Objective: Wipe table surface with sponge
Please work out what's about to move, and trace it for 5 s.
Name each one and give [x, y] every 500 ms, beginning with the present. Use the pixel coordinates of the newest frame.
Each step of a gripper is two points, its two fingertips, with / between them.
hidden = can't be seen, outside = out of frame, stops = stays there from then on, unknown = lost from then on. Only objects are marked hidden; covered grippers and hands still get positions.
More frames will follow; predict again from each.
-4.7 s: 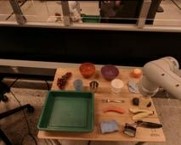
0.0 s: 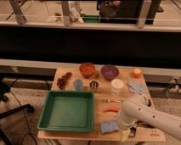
blue sponge: [109, 127] [109, 127] [109, 127] [109, 127] [109, 127] [109, 127] [108, 126] [110, 128] [108, 128] [107, 127] [106, 124]
robot's right gripper: [123, 139]/[113, 118] [123, 139]/[113, 118] [121, 140]/[110, 118] [117, 136]/[107, 115] [114, 134]/[105, 114] [112, 130]/[107, 118] [110, 124]/[110, 123] [111, 125]/[110, 124] [110, 126]/[109, 125] [108, 125]/[107, 124] [106, 121]/[105, 120]

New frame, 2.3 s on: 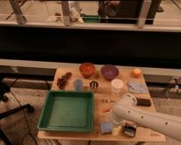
blue sponge: [109, 127] [109, 126] [109, 127] [109, 128] [107, 128] [106, 125] [105, 122] [110, 120] [113, 121] [116, 124] [116, 127]
small dark tin can: [130, 130] [130, 130] [130, 130] [130, 130] [130, 130] [130, 130] [130, 130] [130, 130] [129, 131] [131, 132] [133, 134]
robot's right gripper: [113, 132]/[106, 115] [111, 126]/[108, 121] [111, 125]/[110, 124] [110, 126]/[110, 125] [109, 126]/[108, 124] [106, 123]/[105, 122] [106, 120]/[106, 118] [111, 118]/[111, 116] [115, 118]/[115, 117] [119, 121]/[118, 120] [120, 125]/[120, 123]

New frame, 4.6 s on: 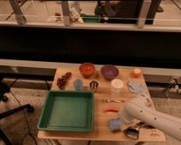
blue sponge: [117, 124] [116, 128] [114, 132] [109, 131] [105, 125] [109, 123] [115, 123] [117, 126] [116, 131] [110, 133] [106, 130]
robot's right gripper: [119, 121]/[119, 120] [120, 125]/[119, 124] [116, 129]/[116, 128] [110, 130]/[109, 129] [106, 123]/[105, 121] [111, 120]/[110, 119] [118, 120]/[117, 119] [120, 124]/[119, 123] [119, 128]/[118, 127] [112, 131]/[111, 130] [107, 129]/[106, 127]

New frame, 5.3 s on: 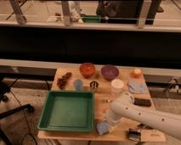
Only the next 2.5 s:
blue sponge: [104, 127] [108, 124] [113, 123] [115, 125] [112, 127] [109, 125]
robot's right gripper: [106, 124]/[105, 123] [109, 121]/[108, 120] [116, 120]/[115, 119] [118, 123]/[117, 121] [115, 125]/[115, 124] [110, 123]/[110, 122]

